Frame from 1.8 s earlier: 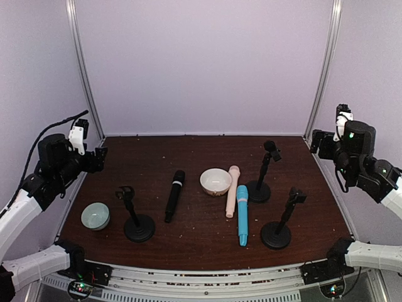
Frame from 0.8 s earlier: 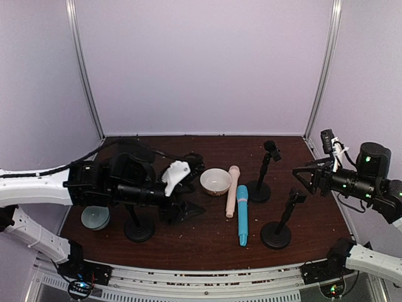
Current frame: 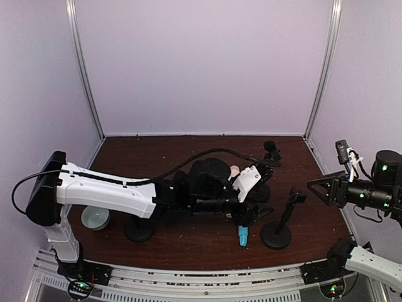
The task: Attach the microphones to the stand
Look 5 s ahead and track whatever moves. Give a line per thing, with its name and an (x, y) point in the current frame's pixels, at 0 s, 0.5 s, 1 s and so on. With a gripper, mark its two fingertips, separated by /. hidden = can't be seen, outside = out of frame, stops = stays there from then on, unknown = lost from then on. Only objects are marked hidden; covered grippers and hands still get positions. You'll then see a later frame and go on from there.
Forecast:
black microphone stand: (282, 221) (282, 221) (282, 221) (271, 222) (251, 223) (230, 224) (218, 224) (215, 224) stops
robot's left gripper: (262, 193)/(273, 211) (275, 203)/(285, 218) (283, 202)/(293, 213) (295, 203)/(298, 208) (294, 204)/(295, 211) (240, 207)/(241, 213) (230, 207)/(231, 214) (220, 199)/(225, 218) (217, 200)/(226, 218) (204, 204)/(215, 222) (207, 207)/(218, 225)
robot's right gripper: (307, 184)/(316, 180) (316, 183)/(324, 178) (316, 182)/(325, 177) (317, 181)/(326, 177) (324, 172)/(333, 167) (290, 186)/(298, 181) (284, 192)/(292, 187) (283, 192)/(291, 187) (278, 194)/(286, 189) (279, 194)/(286, 188) (270, 197)/(275, 189)

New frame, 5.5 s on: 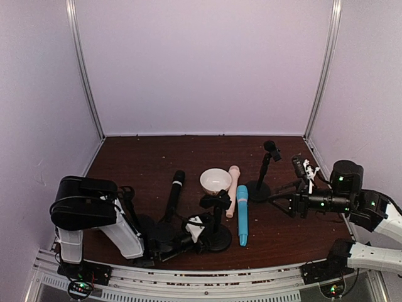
black microphone stand: (215, 224) (217, 227) (226, 192) (225, 186) (222, 187) (219, 187) (219, 187) (219, 186) (229, 181) (227, 172) (227, 173)
robot's left gripper: (213, 217)/(223, 231) (223, 221)/(225, 225) (233, 191)/(236, 195) (224, 200)/(227, 204) (225, 200)/(227, 205) (226, 194)/(228, 198) (226, 192)/(229, 196) (227, 195)/(229, 199) (216, 180)/(228, 199) (220, 180)/(229, 192) (223, 187)/(226, 191)
robot's right gripper: (269, 200)/(275, 192) (270, 200)/(276, 192) (270, 186)/(274, 179) (236, 184)/(239, 174) (224, 181)/(228, 173) (222, 185)/(226, 177) (220, 182)/(223, 175) (219, 182)/(220, 178) (228, 177)/(230, 173) (223, 165)/(227, 162) (222, 172)/(224, 167)

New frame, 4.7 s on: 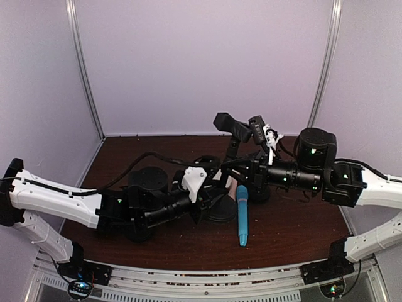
black microphone stand: (226, 169) (228, 174) (227, 179) (222, 172) (220, 181) (219, 183) (220, 184) (216, 179) (212, 177) (213, 179) (217, 183)
robot's left gripper: (223, 184)/(227, 189) (225, 191)/(227, 195) (222, 193)/(224, 197) (217, 186)/(220, 190) (215, 179)/(223, 189) (222, 184)/(229, 195) (224, 190)/(227, 194) (219, 184)/(222, 188) (217, 184)/(220, 188) (220, 189)/(222, 193) (226, 195)/(227, 200)
robot's right gripper: (223, 166)/(226, 163) (225, 172)/(226, 167) (241, 167)/(242, 156) (219, 170)/(225, 163) (218, 170)/(221, 167) (217, 174)/(219, 170) (216, 173)/(221, 162) (212, 169)/(222, 159) (212, 169)/(218, 164) (213, 175)/(216, 170) (236, 162)/(239, 153)

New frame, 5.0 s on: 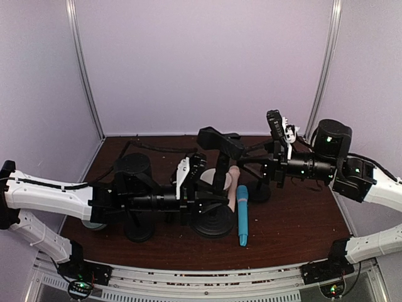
black microphone stand: (217, 184) (213, 177) (212, 178) (214, 184) (214, 184) (213, 183) (215, 187) (215, 186) (214, 177) (219, 172) (219, 170)
robot's left gripper: (226, 194)/(227, 199) (217, 184)/(219, 188) (216, 186)/(219, 191) (222, 198)/(223, 203) (224, 197)/(224, 202) (219, 190)/(221, 194) (221, 196)/(223, 200) (222, 199)/(224, 203) (219, 200)/(221, 203) (223, 195)/(226, 197) (220, 199)/(223, 201)
robot's right gripper: (237, 163)/(241, 153) (217, 173)/(228, 161) (209, 169)/(214, 164) (214, 182)/(215, 176) (233, 174)/(235, 160) (230, 185)/(232, 169) (217, 169)/(220, 158) (217, 153)/(219, 151) (216, 129)/(219, 128) (221, 120)/(230, 118) (247, 136)/(259, 130)

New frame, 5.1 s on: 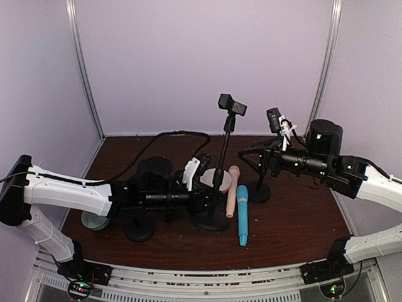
black microphone stand: (219, 170) (222, 165) (219, 166) (217, 167) (216, 170) (217, 168) (217, 172) (231, 179) (229, 179) (220, 173) (223, 178)
robot's left gripper: (222, 195)/(224, 197) (228, 191)/(230, 193) (228, 192)/(230, 194) (222, 189)/(224, 190) (223, 194)/(225, 196) (223, 189)/(225, 191) (221, 198)/(223, 201) (232, 210)/(232, 213) (232, 209)/(232, 212) (223, 196)/(226, 199) (206, 185)/(220, 197)
robot's right gripper: (240, 153)/(250, 145) (218, 166)/(225, 160) (215, 177)/(220, 171) (227, 178)/(233, 171) (212, 180)/(216, 174) (217, 172)/(222, 171) (248, 168)/(254, 163) (233, 193)/(232, 183) (227, 191)/(227, 187) (217, 182)/(221, 179) (223, 188)/(227, 184)

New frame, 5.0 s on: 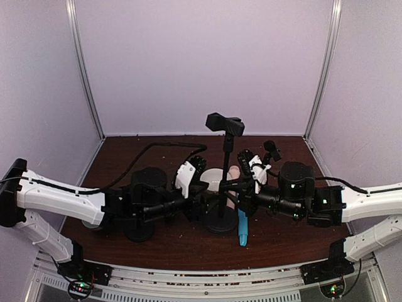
black microphone stand: (224, 177) (213, 186) (205, 191) (203, 195) stops
robot's left gripper: (208, 185)/(221, 197) (193, 173)/(206, 187) (177, 181)/(190, 194) (165, 184)/(178, 197) (160, 182)/(173, 195) (149, 181)/(162, 195) (141, 184)/(153, 197) (135, 189)/(148, 201) (137, 190)/(150, 202) (139, 191)/(152, 203) (137, 189)/(149, 201)
robot's right gripper: (222, 187)/(227, 183) (212, 194)/(216, 189) (205, 197)/(208, 193) (203, 201)/(208, 195) (218, 195)/(228, 187) (238, 223)/(253, 219) (234, 222)/(251, 219) (237, 222)/(248, 220) (236, 216)/(249, 215) (235, 225)/(249, 224) (239, 222)/(247, 222)

